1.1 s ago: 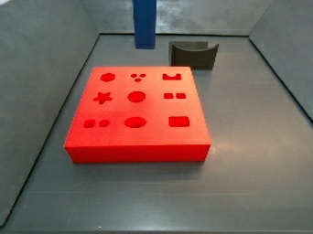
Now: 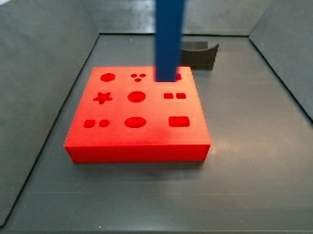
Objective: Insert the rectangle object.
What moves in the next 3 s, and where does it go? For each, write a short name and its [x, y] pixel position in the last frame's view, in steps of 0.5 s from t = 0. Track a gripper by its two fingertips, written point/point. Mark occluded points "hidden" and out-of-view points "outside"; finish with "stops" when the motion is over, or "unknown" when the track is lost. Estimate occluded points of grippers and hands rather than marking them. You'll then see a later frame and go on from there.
blue rectangular peg: [169, 27] [200, 37] [216, 56] [188, 77] [187, 82] [191, 95] [185, 104]
robot gripper: outside outside [206, 35]/[242, 34] [175, 61]/[209, 61] [175, 67]/[207, 67] [181, 81]/[210, 81] [175, 92]/[204, 92]

